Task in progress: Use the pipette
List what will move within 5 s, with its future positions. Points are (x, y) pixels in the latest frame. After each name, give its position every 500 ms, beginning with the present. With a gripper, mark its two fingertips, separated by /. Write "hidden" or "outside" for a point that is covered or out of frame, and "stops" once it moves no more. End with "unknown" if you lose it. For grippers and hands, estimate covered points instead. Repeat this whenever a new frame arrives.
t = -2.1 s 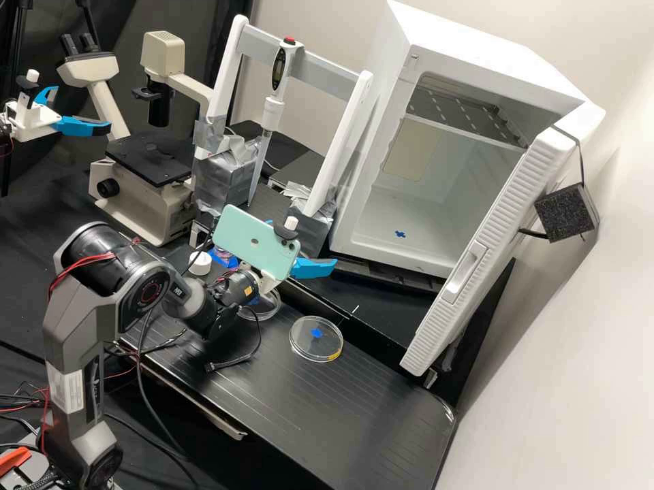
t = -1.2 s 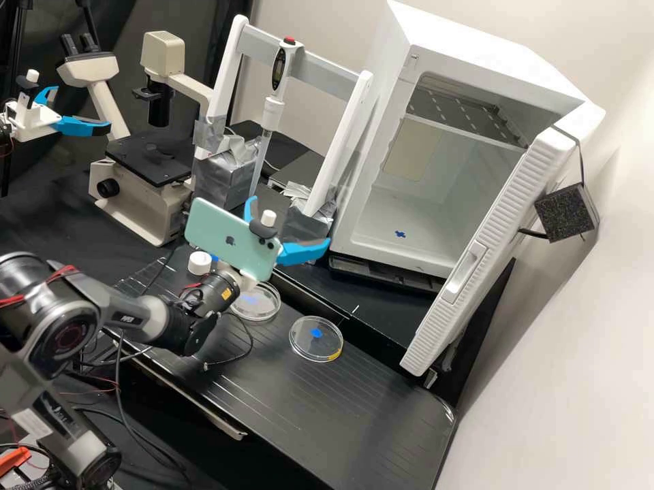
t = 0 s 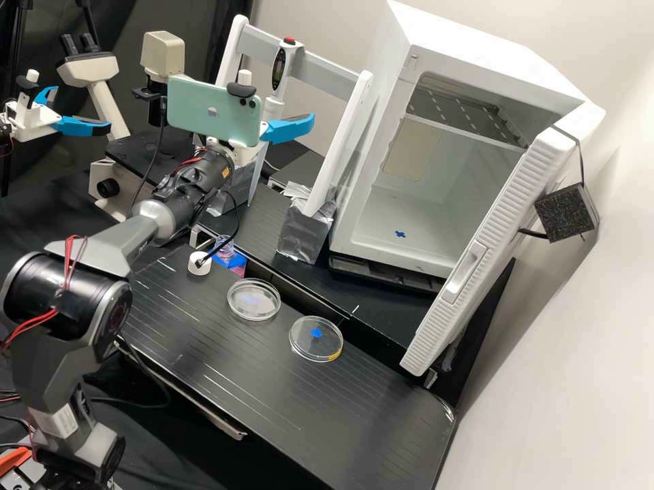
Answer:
robot's right gripper: (310, 119)/(239, 96) (310, 112)/(241, 95) (293, 107)/(274, 102) (293, 108)/(274, 103) (295, 110)/(277, 105) (293, 111)/(275, 106) (289, 109)/(270, 105) (286, 107)/(267, 102) (283, 103)/(264, 97) (289, 102)/(270, 94) (300, 96)/(281, 88)

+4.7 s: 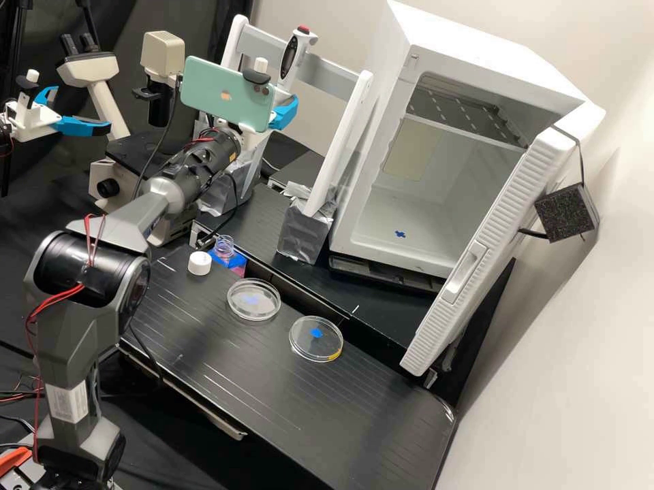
white pipette with red button: (275, 107) (273, 119) (271, 131) (269, 143) (263, 145) (257, 147) (255, 162) (249, 174) (241, 184) (233, 194) (237, 180)
robot's right gripper: (293, 100)/(275, 92) (300, 104)/(281, 95) (297, 124)/(277, 112) (284, 141)/(264, 130) (275, 137)/(255, 127) (274, 140)/(255, 131) (271, 155)/(252, 147) (267, 174)/(249, 164) (249, 186)/(230, 177) (245, 192)/(227, 184) (250, 179)/(232, 170)

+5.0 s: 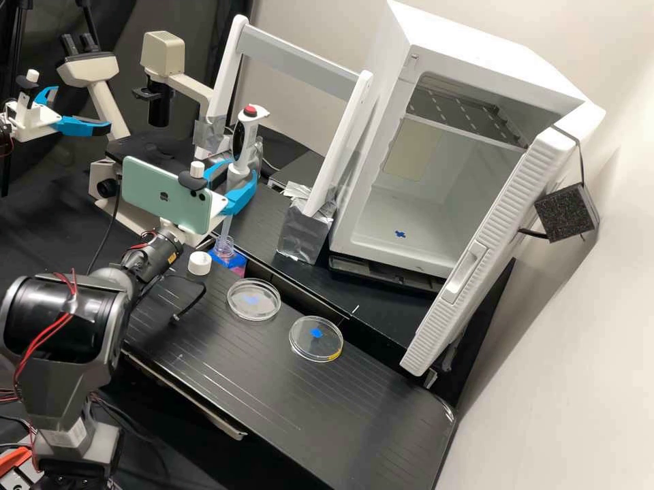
white pipette with red button: (237, 180) (235, 157) (251, 170) (266, 182) (276, 192) (275, 199) (274, 197) (267, 159) (261, 122) (260, 100) (266, 104)
robot's right gripper: (250, 179)/(232, 170) (248, 154)/(228, 146) (245, 145)/(223, 138) (269, 163)/(245, 154) (300, 203)/(278, 190) (293, 210)/(271, 196) (292, 209)/(270, 195) (253, 141)/(227, 134) (253, 90)/(229, 87) (289, 90)/(268, 85) (294, 88)/(273, 83)

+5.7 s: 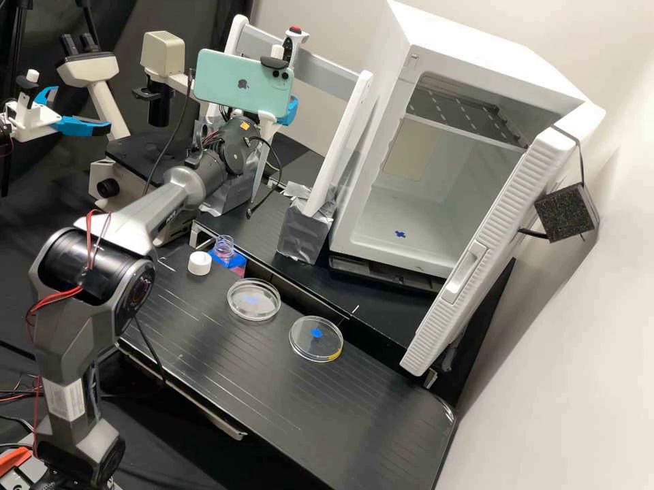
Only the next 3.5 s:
robot's right gripper: (295, 100)/(275, 94) (294, 106)/(275, 100) (291, 109)/(272, 103) (314, 118)/(245, 97) (313, 119)/(244, 97) (307, 122)/(232, 97) (314, 149)/(236, 108) unknown

